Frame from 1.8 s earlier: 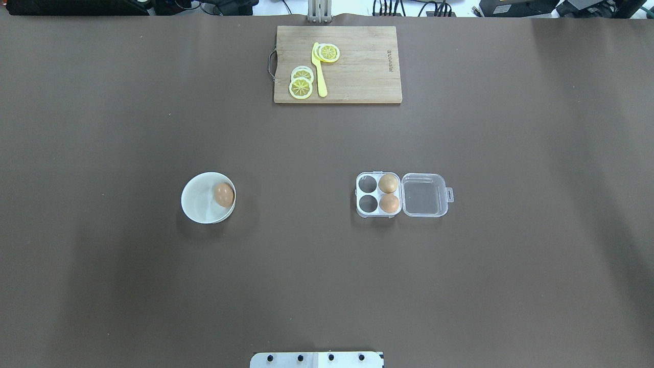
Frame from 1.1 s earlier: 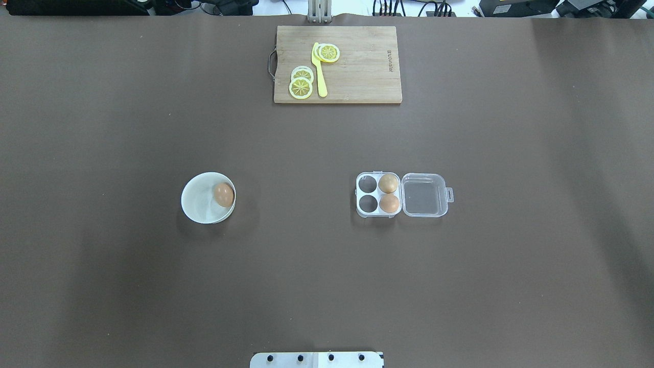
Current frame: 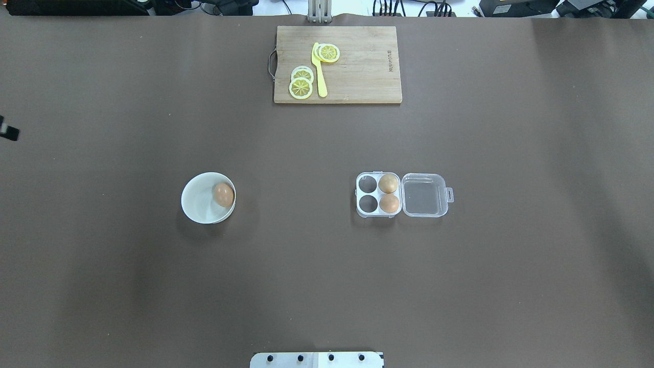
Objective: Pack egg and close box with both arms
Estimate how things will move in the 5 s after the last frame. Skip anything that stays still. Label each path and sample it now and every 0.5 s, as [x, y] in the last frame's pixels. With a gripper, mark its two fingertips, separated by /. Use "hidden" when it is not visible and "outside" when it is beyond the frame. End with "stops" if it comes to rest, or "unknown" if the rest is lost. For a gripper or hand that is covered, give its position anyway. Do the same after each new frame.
brown egg: [224, 194] [224, 194] [224, 194] [225, 195] [222, 196] [219, 198] [219, 199] [220, 199] [227, 191] [243, 178] [303, 158]
robot's left gripper: outside/[10, 137] [100, 157]/[140, 150] [172, 186]/[203, 179] [196, 199]/[220, 193] [204, 199]/[228, 193] [207, 199]/[227, 194] [208, 199]/[229, 194] [212, 199]/[230, 195] [217, 194]/[235, 189] [246, 172]/[265, 167] [292, 158]/[311, 159]
robot's right gripper: outside [635, 156]/outside [589, 158]/[621, 149] [578, 161]/[610, 152] [575, 162]/[607, 153] stops

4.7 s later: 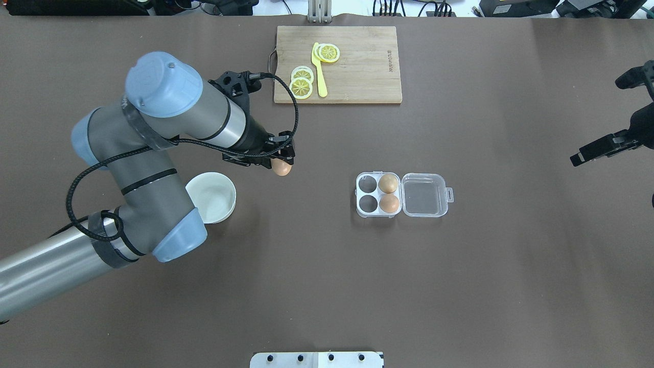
brown egg: [281, 165] [318, 155] [344, 158] [346, 169] [352, 174] [358, 175] [366, 182] [372, 189] [374, 191] [371, 198] [369, 203]
robot's left gripper: [270, 164]/[289, 160] [310, 155]/[329, 157] [334, 157]/[352, 163] [340, 169]/[357, 179] [348, 166]/[364, 177] [352, 171]/[367, 183] [359, 177]/[374, 189] [365, 184]/[380, 197] [367, 186]/[381, 199] [367, 186]/[383, 199] [361, 179]/[392, 205]
robot's right gripper: [574, 161]/[605, 153] [570, 160]/[601, 152] [565, 155]/[597, 147] [562, 151]/[593, 143] [560, 150]/[592, 142] [560, 151]/[591, 143] [560, 152]/[591, 144] stops

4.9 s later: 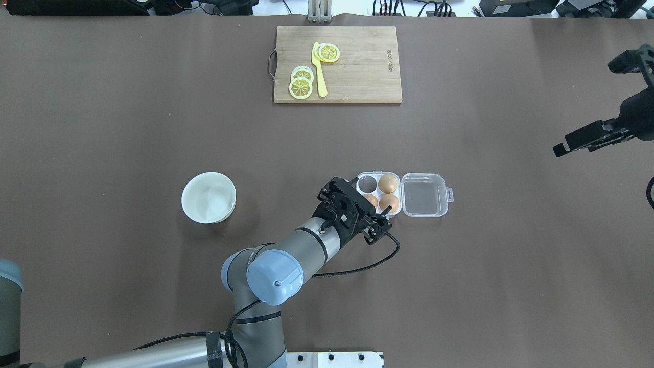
robot's left gripper: [363, 181]/[388, 203] [362, 160]/[394, 187] [333, 143]/[354, 157] [329, 173]/[329, 173] [334, 178]/[334, 178] [340, 180]/[340, 180] [348, 182]/[348, 182] stops
robot's right gripper: [556, 152]/[587, 147] [555, 152]/[586, 147] [516, 154]/[549, 149] [485, 165]/[517, 159] [476, 172]/[508, 167] [461, 174]/[493, 169] [457, 173]/[489, 169] [458, 182]/[489, 177] [463, 189]/[479, 186] [467, 191]/[467, 191] [465, 189]/[465, 189]

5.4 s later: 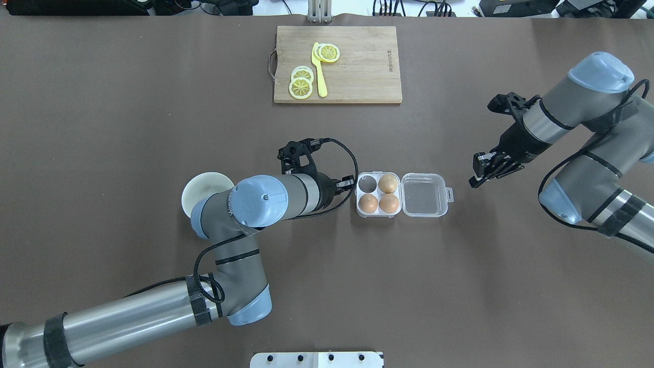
robot's right gripper: [471, 184]/[471, 184] [467, 182]/[467, 182] [456, 184]/[456, 184] [452, 184]/[452, 184] [449, 185]/[449, 185] [449, 186]/[449, 186] [452, 183]/[452, 183] [454, 190]/[454, 190] [450, 195]/[450, 195] [446, 193]/[446, 193] [444, 187]/[444, 187]

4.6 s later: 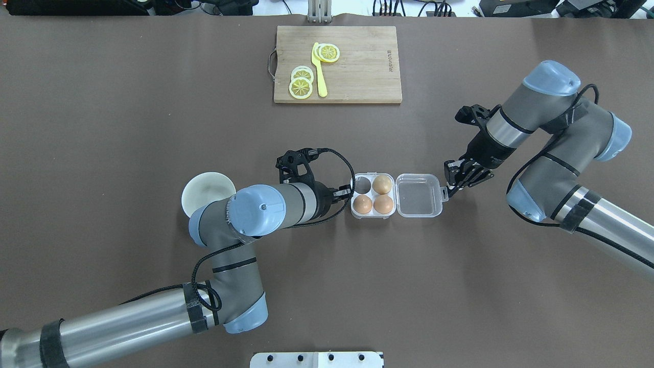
clear plastic egg box: [398, 195] [396, 195] [396, 193] [394, 191] [391, 191] [388, 193] [385, 194] [383, 195] [380, 196] [375, 197] [373, 197]
robot's left gripper: [344, 194]/[344, 194] [347, 198]/[347, 198] [349, 199]/[349, 199] [349, 199]/[349, 199] [348, 199]/[348, 199] [348, 200]/[348, 200] [348, 200]/[348, 200] [350, 200]/[350, 200] [351, 201]/[351, 201] [332, 200]/[332, 200] [293, 183]/[293, 183]
robot's right gripper: [446, 192]/[446, 192] [443, 186]/[443, 186] [438, 180]/[438, 180] [428, 175]/[428, 175] [420, 178]/[420, 178] [412, 182]/[412, 182] [400, 184]/[400, 184] [388, 183]/[388, 183] [369, 182]/[369, 182] [358, 178]/[358, 178] [429, 132]/[429, 132]

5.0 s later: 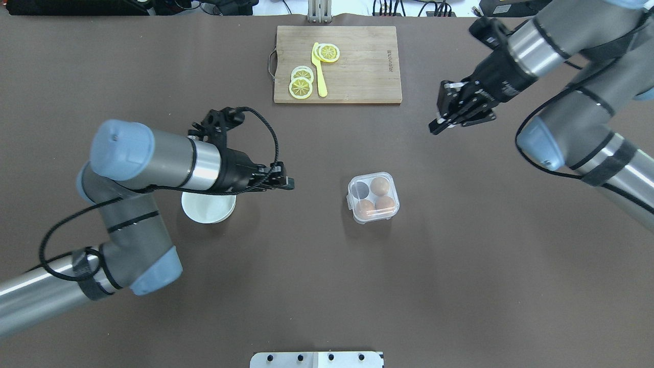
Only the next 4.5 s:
robot's left gripper: [293, 183]/[293, 183] [191, 143]/[198, 141] [37, 108]/[67, 109] outside outside outside outside outside stops
robot's right gripper: [429, 132]/[429, 132] [533, 102]/[548, 107] [635, 116]/outside outside outside outside outside outside outside outside

